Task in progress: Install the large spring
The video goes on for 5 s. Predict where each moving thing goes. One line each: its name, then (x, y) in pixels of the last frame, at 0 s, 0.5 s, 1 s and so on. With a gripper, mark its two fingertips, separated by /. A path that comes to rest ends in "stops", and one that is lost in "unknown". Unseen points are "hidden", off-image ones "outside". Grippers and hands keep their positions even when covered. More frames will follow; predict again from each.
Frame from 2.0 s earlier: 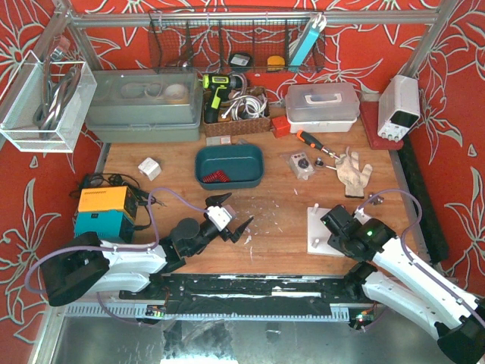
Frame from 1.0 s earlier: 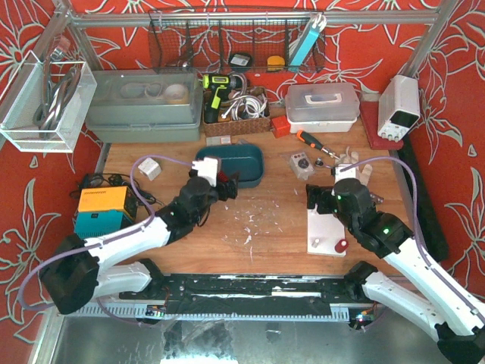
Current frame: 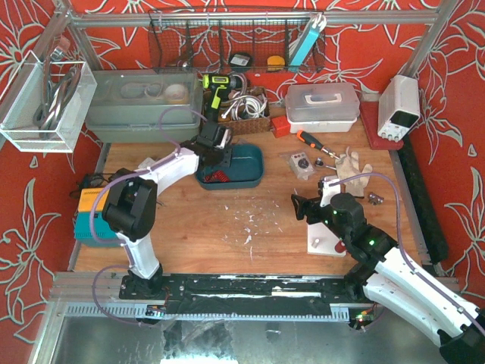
large red spring: (222, 176) (222, 176) (221, 177) (220, 174) (219, 170) hidden hidden (241, 150) (251, 215) (252, 215) (255, 218)
left gripper: (202, 162)/(228, 168) (195, 165)/(217, 167) (206, 172)/(223, 174) (213, 175)/(226, 172) (213, 171)/(226, 169) (213, 171)/(226, 170) (215, 162)/(228, 161) (236, 150)/(247, 155) (246, 211)/(255, 222) (249, 211)/(257, 221) (253, 213)/(260, 224)
right gripper: (298, 217)/(292, 195) (296, 218)/(290, 196) (296, 217)/(289, 195) (296, 217)/(289, 195) (296, 217)/(289, 196) (296, 218)/(288, 196) (295, 218)/(289, 197) (298, 218)/(291, 196) (307, 235)/(294, 214) (294, 231)/(279, 215) (267, 226)/(257, 213)

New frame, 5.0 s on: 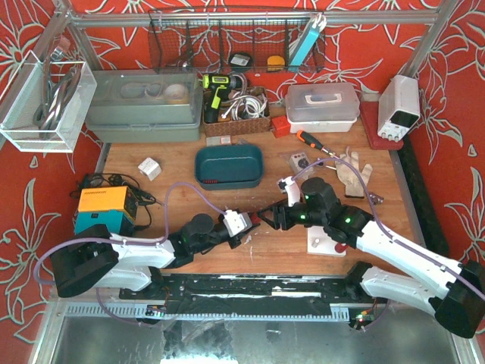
large red spring: (255, 218) (260, 220) (268, 219) (288, 217) hidden hidden hidden hidden hidden hidden (315, 243)
left gripper: (253, 213)/(260, 224) (253, 212)/(261, 225) (251, 206)/(264, 229) (246, 197)/(265, 224) (242, 193)/(263, 218) (241, 193)/(262, 218) (241, 193)/(262, 218) (241, 193)/(262, 218) (241, 193)/(262, 218) (241, 193)/(262, 218) (231, 188)/(259, 208)
right gripper: (268, 226)/(257, 213) (261, 225)/(256, 217) (267, 223)/(263, 216) (291, 225)/(288, 217) (320, 245)/(317, 234) (317, 246)/(315, 235) (315, 246)/(312, 236) (317, 248)/(315, 237) (315, 250)/(313, 240) (313, 249)/(312, 238) (309, 236)/(306, 218)

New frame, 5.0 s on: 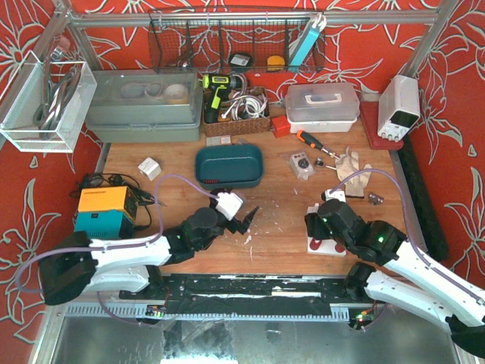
large red spring: (210, 181) (210, 181) (210, 181) (210, 181) (210, 181) (210, 181) hidden (214, 194) stops
teal plastic tray: (229, 167) (229, 167) (229, 167) (229, 167) (229, 167) (229, 167) (228, 167) (223, 171) stops
left gripper: (230, 188)/(258, 207) (196, 153)/(231, 160) (204, 145)/(235, 150) (214, 149)/(240, 153) (221, 160)/(242, 166) (230, 173)/(245, 181) (226, 175)/(237, 186) (225, 176)/(237, 186) (229, 174)/(241, 184) (233, 166)/(248, 173) (224, 169)/(236, 175)
right gripper: (309, 235)/(305, 217) (290, 219)/(283, 196) (294, 224)/(287, 201) (317, 227)/(311, 201) (315, 229)/(308, 205) (310, 233)/(301, 211) (309, 235)/(300, 215) (310, 237)/(301, 216) (309, 237)/(300, 216) (308, 237)/(298, 216) (307, 233)/(298, 211)

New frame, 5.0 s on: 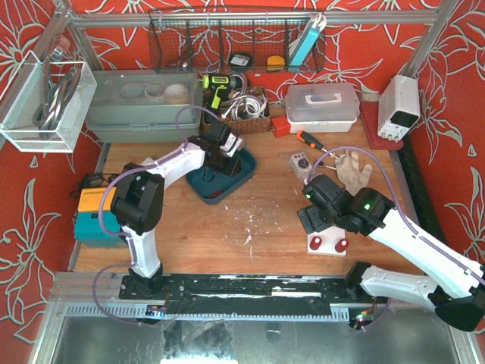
large red spring: (215, 194) (216, 195) (216, 195) (217, 195) (223, 193) (230, 193) (230, 193) (230, 193) (226, 196) (224, 196) hidden
left gripper: (224, 168)/(236, 174) (211, 175)/(224, 181) (205, 167)/(219, 170) (204, 156)/(218, 159) (200, 163)/(213, 167) (193, 167)/(206, 170) (195, 160)/(210, 162) (216, 186)/(230, 190) (218, 194)/(230, 197) (218, 192)/(229, 194) (219, 177)/(230, 179)
right gripper: (308, 234)/(298, 212) (298, 224)/(289, 203) (297, 224)/(287, 204) (304, 225)/(294, 204) (308, 226)/(298, 205) (305, 227)/(295, 206) (305, 226)/(295, 206) (306, 225)/(295, 203) (307, 224)/(296, 203) (310, 222)/(300, 200) (305, 195)/(299, 173)

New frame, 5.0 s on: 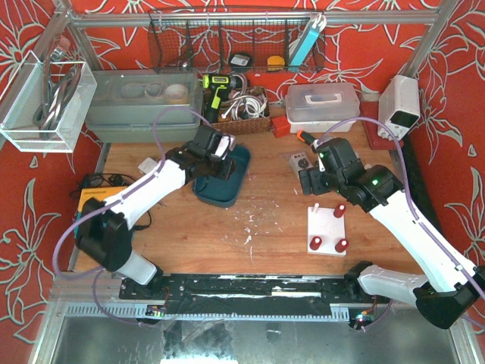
large red spring: hidden (255, 179) (257, 192) (263, 189) (267, 189) (295, 191) hidden hidden hidden (314, 208) (314, 208)
left gripper: (219, 176)/(230, 178) (252, 176)/(260, 186) (255, 188)/(263, 199) (260, 186)/(268, 198) (261, 186)/(270, 199) (248, 179)/(264, 201) (231, 185)/(252, 202) (230, 185)/(252, 202) (229, 186)/(249, 203) (218, 183)/(246, 198) (182, 159)/(226, 160)
right gripper: (305, 194)/(299, 172) (299, 190)/(290, 178) (284, 192)/(269, 185) (268, 195)/(261, 184) (270, 194)/(264, 185) (295, 197)/(291, 188) (312, 208)/(311, 197) (311, 206)/(310, 196) (310, 211)/(308, 199) (310, 204)/(312, 189) (316, 179)/(365, 173)

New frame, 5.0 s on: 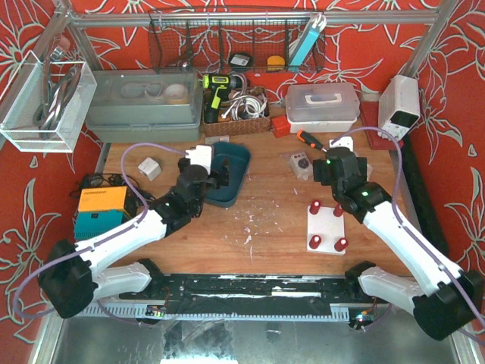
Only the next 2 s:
left gripper: (183, 158)/(227, 160) (143, 180)/(182, 178) (145, 175)/(184, 174) (148, 177)/(188, 177) (150, 177)/(189, 177)
right gripper: (315, 179)/(365, 173) (327, 192)/(371, 191) (329, 185)/(373, 185) stops

